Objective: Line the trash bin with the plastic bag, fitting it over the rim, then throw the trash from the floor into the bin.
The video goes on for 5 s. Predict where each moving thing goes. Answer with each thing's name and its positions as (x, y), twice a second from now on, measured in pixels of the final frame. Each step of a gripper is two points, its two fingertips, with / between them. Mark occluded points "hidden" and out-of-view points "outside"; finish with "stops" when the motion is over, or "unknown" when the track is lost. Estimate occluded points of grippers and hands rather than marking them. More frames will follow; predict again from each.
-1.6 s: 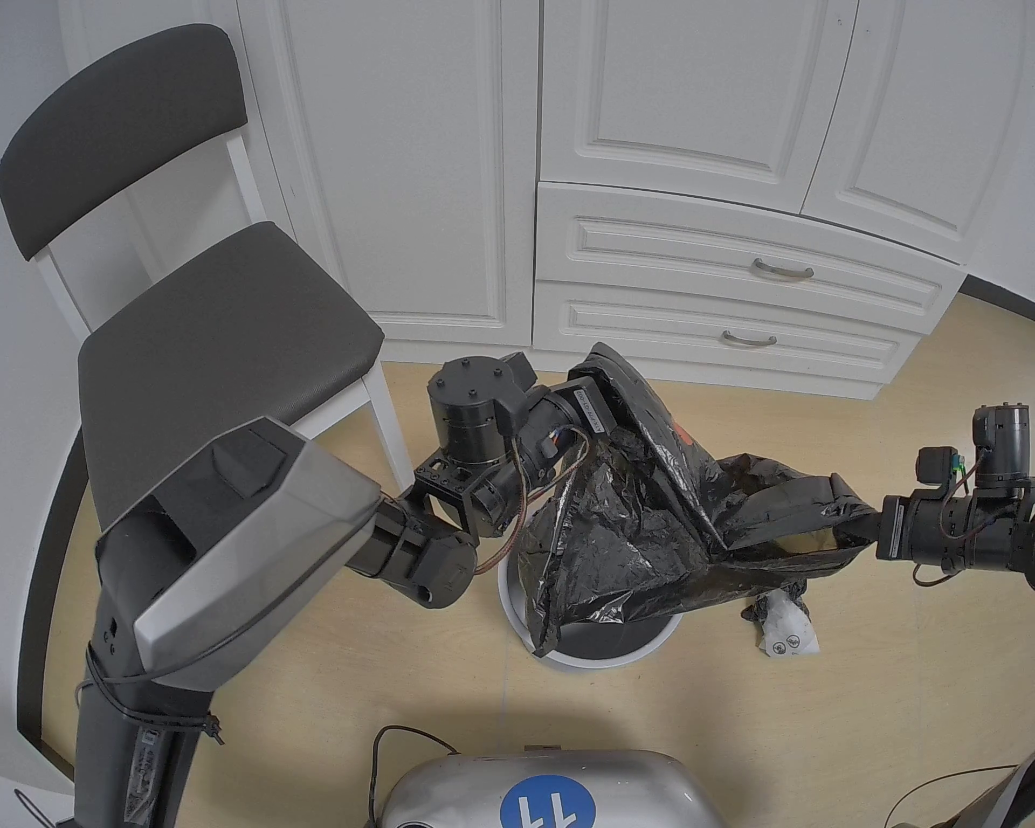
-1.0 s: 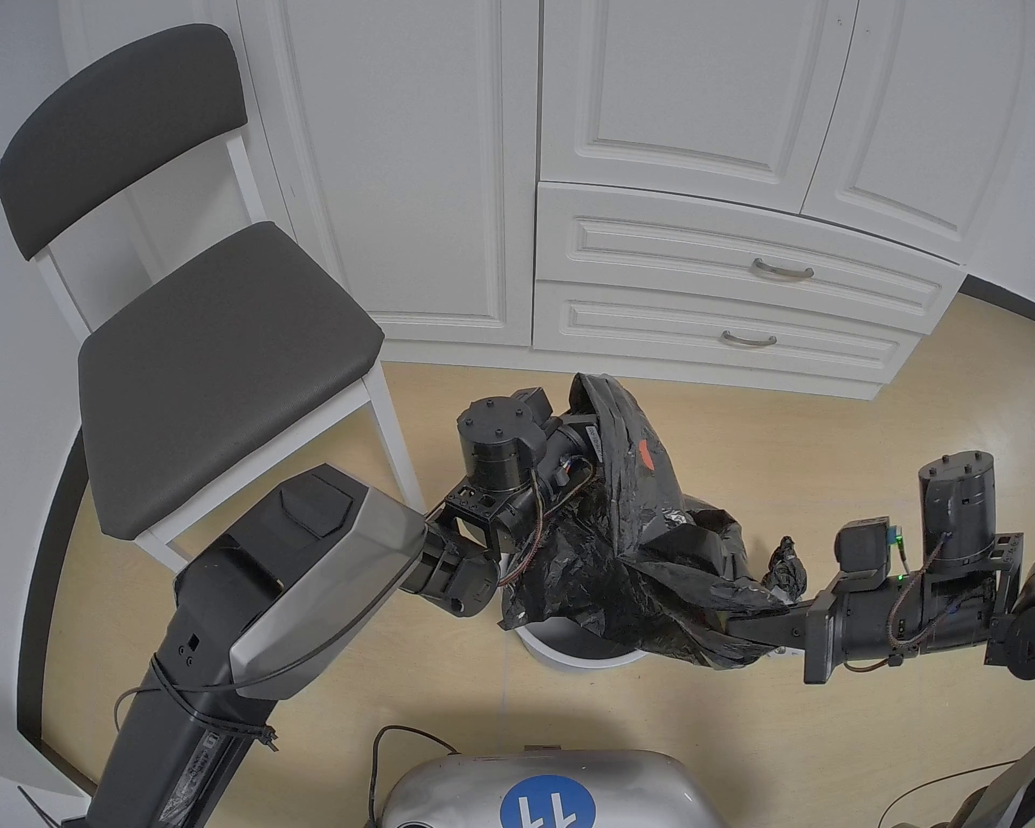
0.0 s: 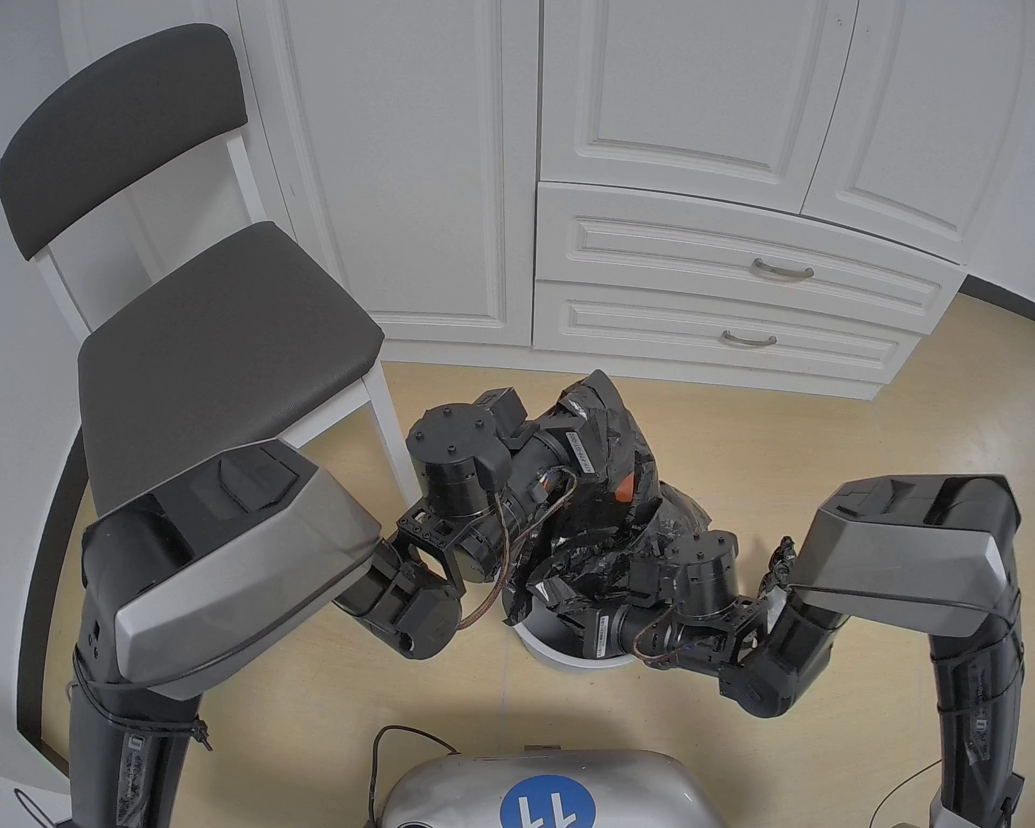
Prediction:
black plastic bag: (606, 517) (606, 516) (605, 515) (607, 511) (611, 507) (604, 518) (594, 524) (584, 535) (585, 552) (586, 564) (584, 570)
robot's left gripper: (581, 394)/(586, 393) (596, 404)/(601, 404) (595, 425)/(599, 425) (569, 432)/(573, 432) (521, 431)/(525, 431) (509, 467)/(513, 467) (500, 529)/(505, 530) (497, 554)/(501, 556) (507, 548)/(512, 549) (500, 538)/(505, 540) (510, 575)/(515, 576)
robot's right gripper: (570, 608)/(573, 608) (605, 559)/(608, 559) (618, 568)/(621, 568) (607, 592)/(611, 591) (653, 482)/(657, 481) (660, 491)/(664, 492) (637, 531)/(641, 532) (619, 480)/(623, 481) (619, 572)/(623, 572) (602, 622)/(606, 622) (615, 587)/(620, 587)

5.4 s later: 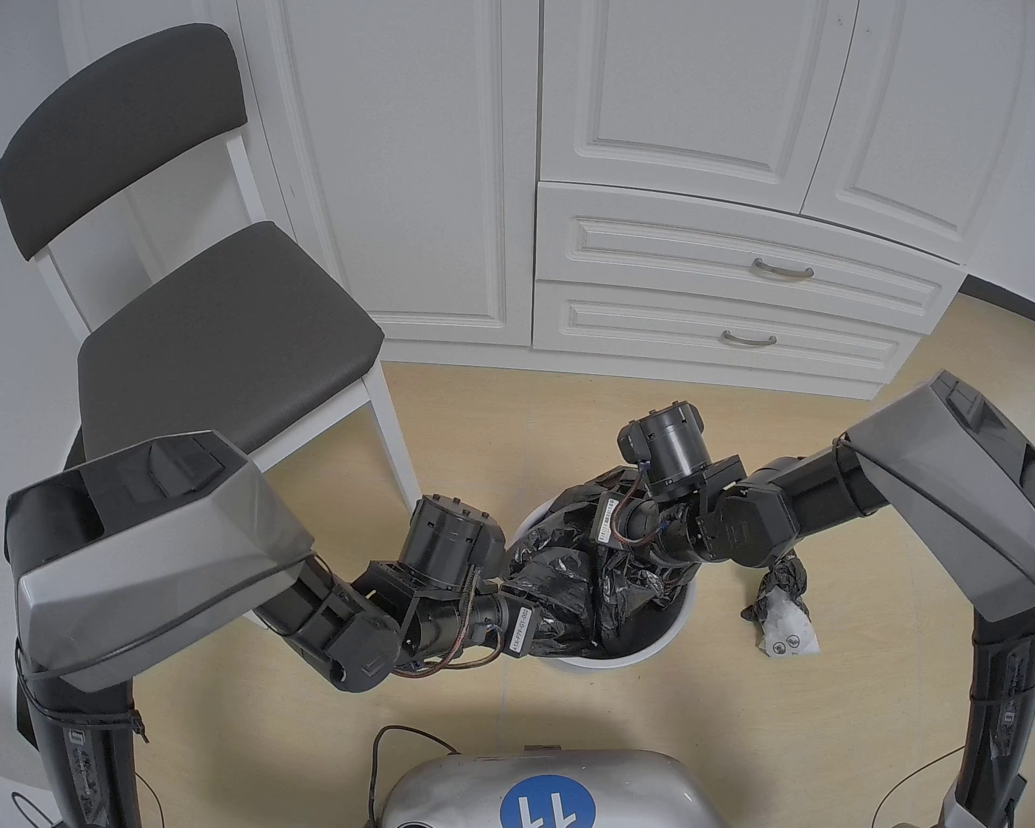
black plastic bag: (592, 568) (592, 577) (596, 579) (596, 582) (594, 585) (592, 587) (593, 588) (584, 585) (581, 588) stops
robot's left gripper: (517, 602)/(522, 604) (521, 601)/(526, 603) (529, 577)/(533, 579) (524, 573)/(528, 575) (519, 582)/(523, 583) (522, 583)/(527, 584) (519, 567)/(524, 569) (504, 534)/(508, 535) (503, 547)/(508, 548) (507, 572)/(512, 573) (511, 570)/(515, 572)
robot's right gripper: (615, 532)/(619, 533) (607, 553)/(610, 554) (613, 601)/(616, 602) (619, 602)/(623, 603) (632, 556)/(636, 557) (617, 563)/(621, 564) (574, 620)/(578, 620) (551, 613)/(555, 614) (590, 569)/(594, 569) (570, 583)/(573, 583) (564, 595)/(567, 595)

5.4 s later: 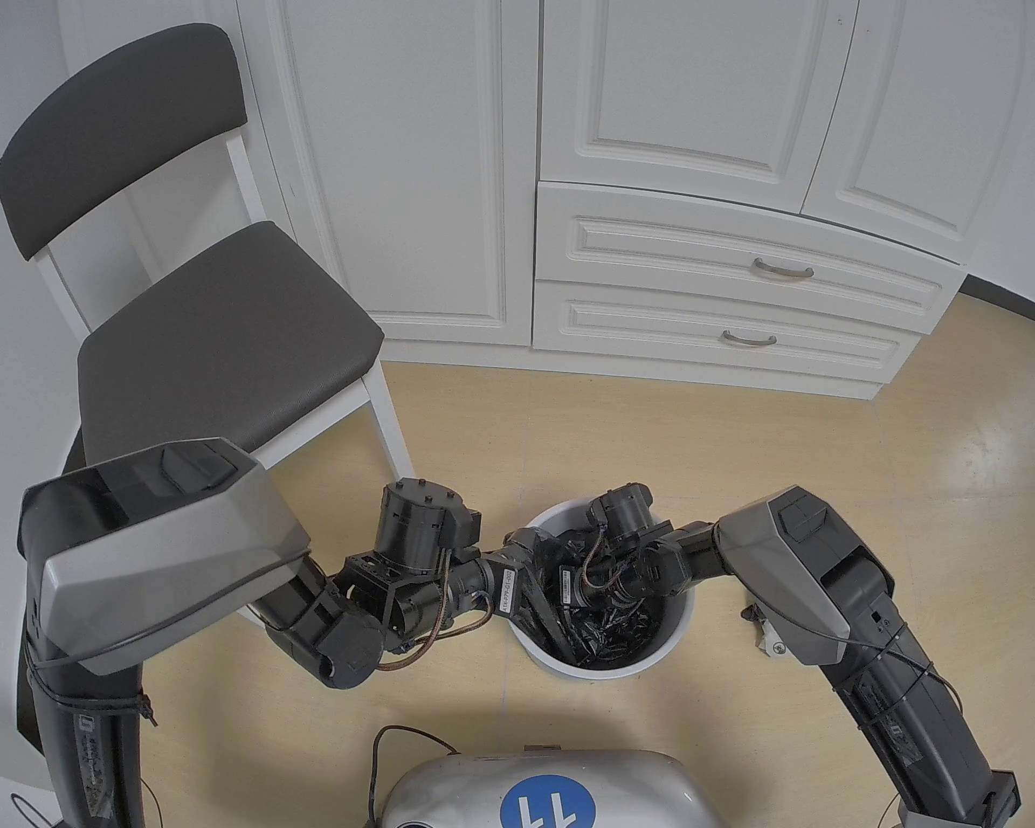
black plastic bag: (579, 595) (568, 579) (567, 574) (564, 577) (565, 576) (574, 572) (582, 567) (579, 547) (583, 542) (584, 531) (584, 544)
robot's left gripper: (506, 555)/(511, 556) (494, 504)/(499, 505) (507, 505)/(511, 506) (501, 501)/(506, 502) (503, 493)/(508, 494) (502, 490)/(507, 491) (494, 508)/(499, 509) (459, 479)/(463, 480) (440, 491)/(444, 492) (418, 504)/(422, 505) (414, 542)/(419, 544)
robot's right gripper: (553, 601)/(556, 601) (554, 583)/(557, 584) (561, 574)/(564, 575) (551, 588)/(554, 588) (544, 595)/(546, 595) (566, 573)/(569, 574) (619, 532)/(621, 534) (643, 499)/(645, 500) (670, 491)/(672, 493) (719, 485)/(722, 486) (736, 543)/(739, 542)

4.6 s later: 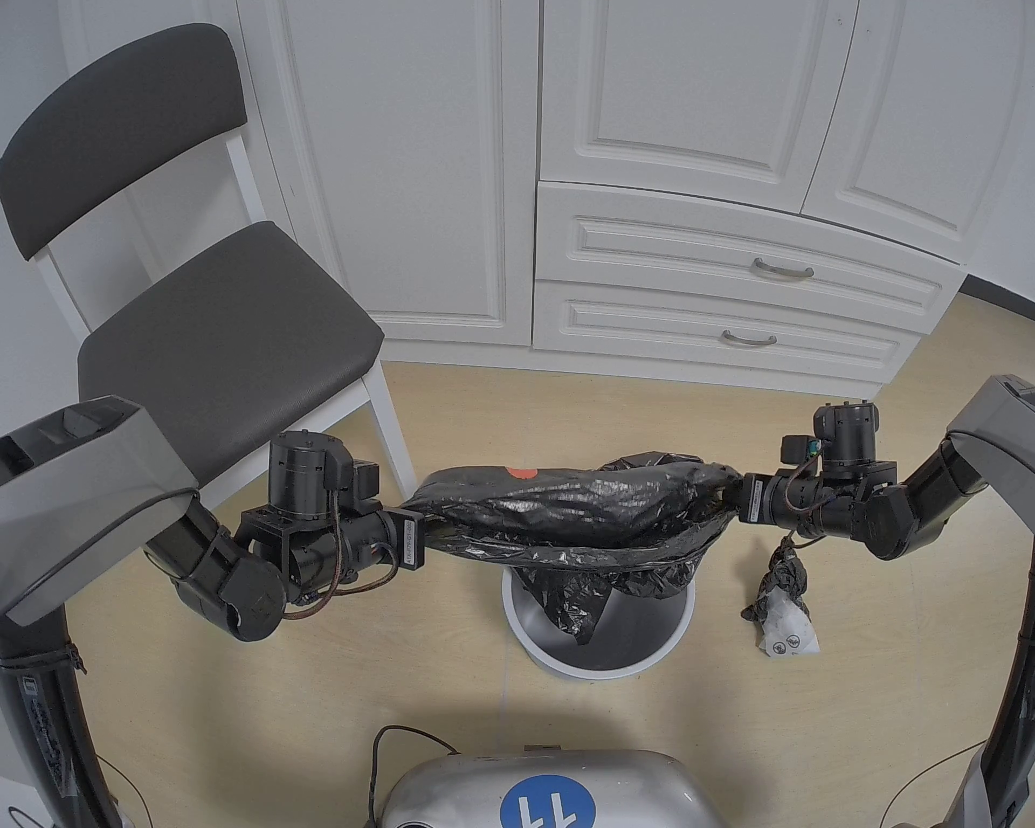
black plastic bag: (584, 529) (584, 548) (584, 567) (583, 566) (574, 577) (551, 598) (539, 603) (528, 609) (520, 607) (523, 604) (537, 592)
round white trash bin: (598, 589) (598, 589) (598, 589) (598, 589) (592, 594) (564, 616) stops
robot's left gripper: (416, 511)/(421, 512) (415, 549)/(419, 550) (415, 559)/(419, 561) (424, 564)/(428, 566) (432, 565)/(436, 566) (434, 561)/(438, 563) (434, 554)/(439, 556) (434, 545)/(438, 547) (431, 533)/(435, 535) (429, 526)/(434, 528) (415, 503)/(419, 504)
robot's right gripper: (726, 496)/(729, 497) (730, 552)/(733, 552) (707, 565)/(710, 565) (707, 495)/(710, 495) (659, 524)/(662, 524) (630, 537)/(634, 537) (602, 559)/(605, 559) (579, 592)/(582, 591) (570, 605)/(574, 605) (575, 570)/(578, 570) (644, 541)/(648, 542)

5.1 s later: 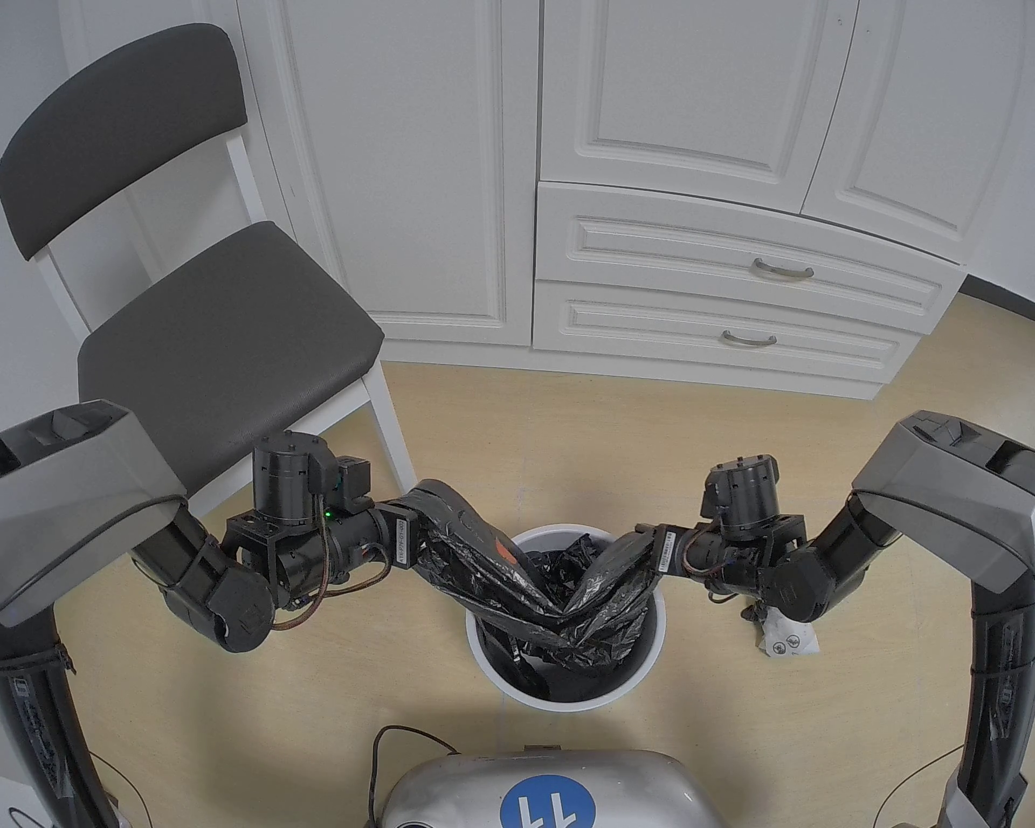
black plastic bag: (540, 589) (563, 582) (560, 603) (568, 623) (571, 627) (574, 632) (574, 633) (570, 631) (569, 622) (569, 612) (572, 614)
robot's left gripper: (412, 503)/(416, 504) (411, 516)/(415, 517) (419, 548)/(423, 549) (399, 614)/(403, 616) (394, 632)/(399, 634) (411, 653)/(414, 655) (393, 657)/(397, 660) (413, 648)/(416, 650) (427, 621)/(431, 623) (426, 566)/(430, 566) (408, 585)/(412, 586)
robot's right gripper: (657, 546)/(661, 546) (707, 571)/(710, 571) (706, 590)/(710, 589) (729, 640)/(732, 638) (728, 665)/(731, 662) (728, 671)/(731, 668) (755, 660)/(757, 657) (730, 647)/(733, 645) (714, 632)/(718, 629) (712, 592)/(716, 591) (732, 624)/(735, 622)

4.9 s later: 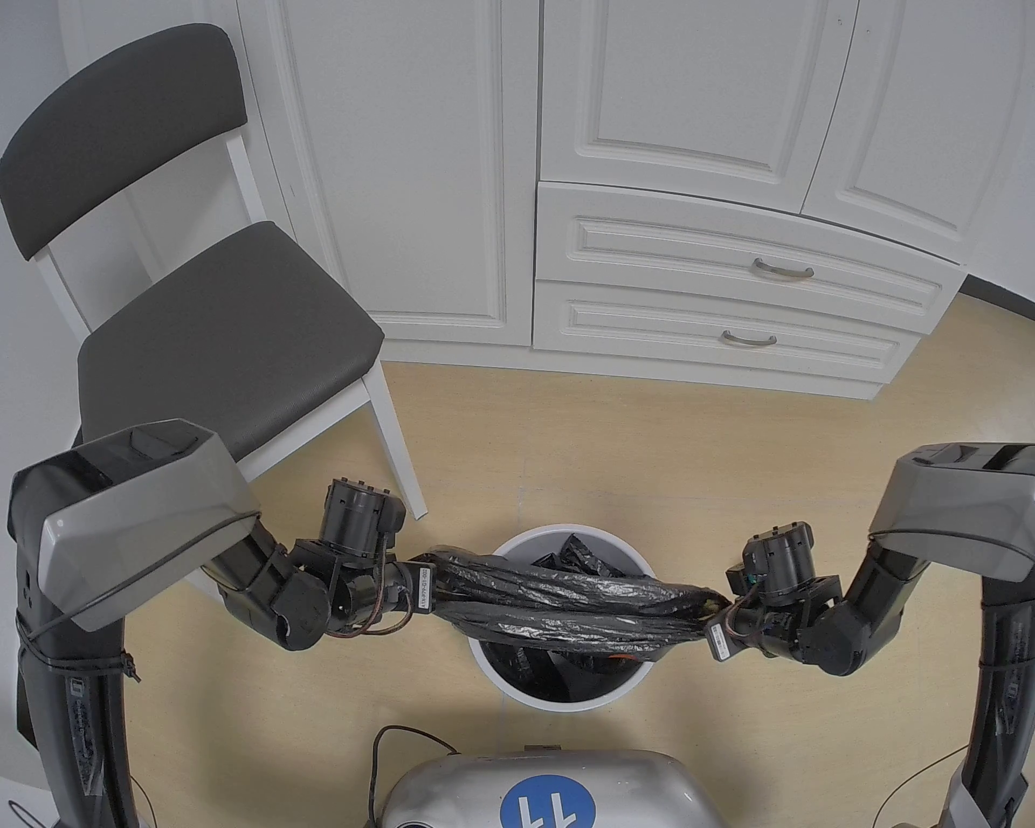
black plastic bag: (571, 613) (574, 618) (577, 623) (576, 619) (579, 637) (571, 647) stops
robot's left gripper: (411, 574)/(416, 574) (375, 628)/(379, 630) (395, 641)/(399, 643) (418, 599)/(422, 600) (405, 662)/(409, 664) (424, 660)/(428, 662) (423, 648)/(427, 650) (417, 641)/(421, 642) stops
robot's right gripper: (722, 612)/(725, 611) (769, 654)/(772, 651) (753, 657)/(755, 654) (731, 612)/(735, 609) (745, 686)/(747, 683) (727, 679)/(729, 676) (691, 684)/(745, 633) (732, 651)/(758, 597) (697, 556)/(755, 520) (609, 510)/(679, 472) (590, 549)/(655, 508)

